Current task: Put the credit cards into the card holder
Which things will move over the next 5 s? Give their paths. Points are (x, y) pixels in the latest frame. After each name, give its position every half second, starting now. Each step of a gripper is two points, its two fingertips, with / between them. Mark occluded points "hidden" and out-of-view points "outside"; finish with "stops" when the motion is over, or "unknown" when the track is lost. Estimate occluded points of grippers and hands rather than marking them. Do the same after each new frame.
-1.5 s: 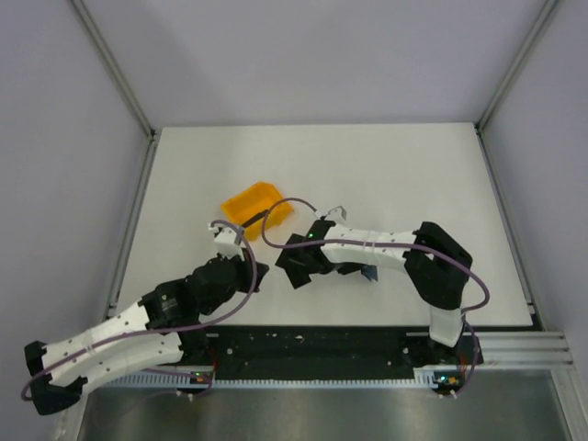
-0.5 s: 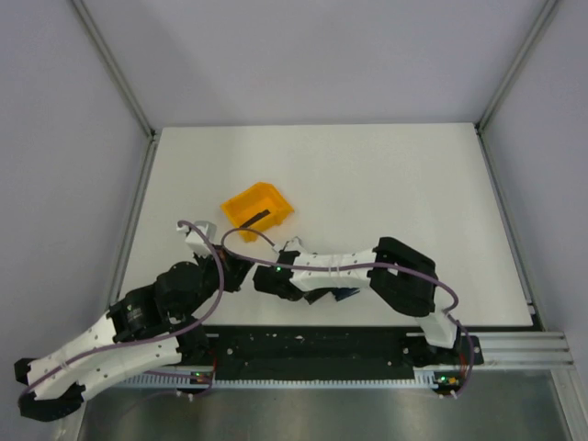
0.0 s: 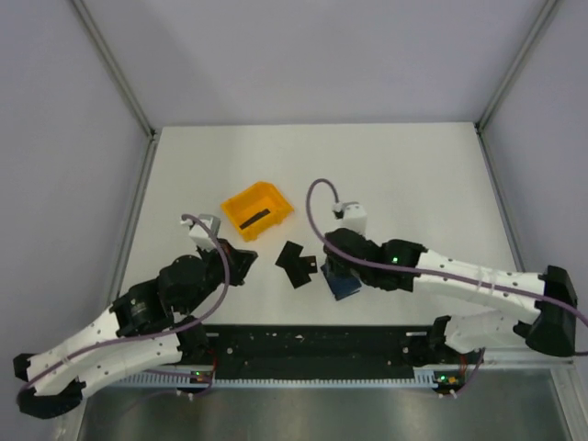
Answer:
robot's left gripper: (256, 253)/(256, 253) (307, 258)/(307, 258) (314, 263)/(314, 263) (317, 269)/(317, 269) (318, 269)/(318, 269) (318, 271)/(318, 271) (320, 273)/(320, 273) (328, 263)/(328, 263) (331, 257)/(331, 257) (324, 262)/(324, 262) (325, 263)/(325, 263)
robot's right gripper: (328, 262)/(341, 260) (371, 284)/(380, 284) (349, 288)/(357, 288) (353, 284)/(364, 284) (348, 284)/(358, 284) (346, 277)/(357, 278) (353, 271)/(365, 274) (361, 263)/(371, 268) (359, 276)/(371, 277) (348, 275)/(360, 275) (342, 269)/(354, 270)

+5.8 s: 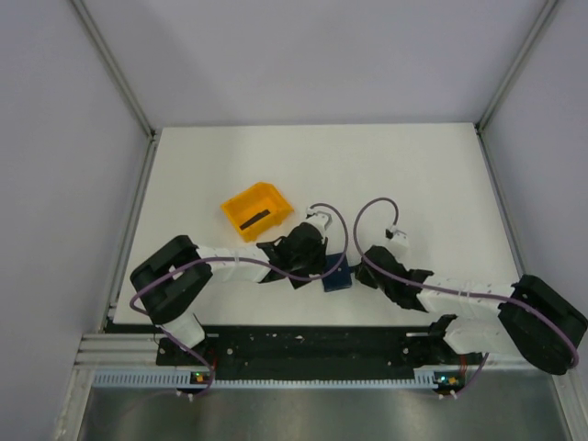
robot's left gripper: (326, 263)/(326, 263) (332, 262)/(332, 262) (334, 267)/(334, 267) (336, 271)/(336, 271) stops
robot's right gripper: (356, 268)/(360, 269) (364, 263)/(371, 266) (372, 269)/(379, 272) (363, 267)/(368, 268) (351, 271)/(355, 272) (347, 270)/(351, 271) (345, 265)/(346, 265) (355, 270)/(358, 270) (346, 271)/(349, 271) (344, 271)/(347, 271) (347, 265)/(350, 266)

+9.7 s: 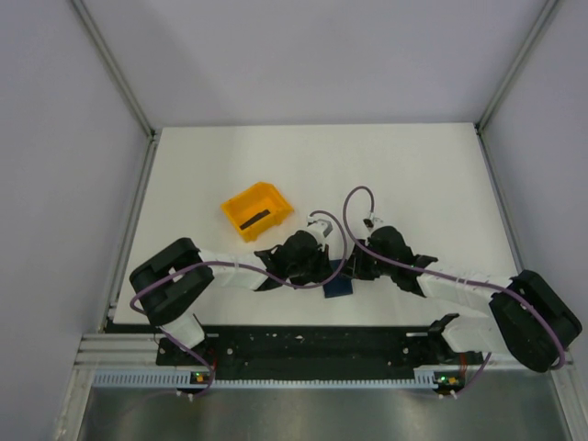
blue card holder: (337, 278) (337, 278) (337, 278) (337, 278) (337, 278) (336, 280) (335, 282) (334, 283) (329, 285) (332, 290) (334, 294)
robot's left gripper: (333, 273)/(333, 273) (333, 273)/(333, 273) (333, 273)/(333, 273) (333, 273)/(333, 273) (333, 274)/(333, 274) (333, 275)/(333, 275) (334, 276)/(334, 276) (334, 277)/(334, 277) (332, 280)/(332, 280) (332, 282)/(332, 282) (316, 258)/(319, 259)
robot's right gripper: (341, 270)/(344, 270) (341, 271)/(342, 271) (341, 271)/(341, 272) (340, 271)/(341, 271) (339, 272)/(341, 272) (337, 274)/(338, 274) (338, 277)/(339, 277) (338, 278)/(339, 278) (335, 283)/(335, 283) (350, 292)/(354, 292) (358, 265)/(376, 267)

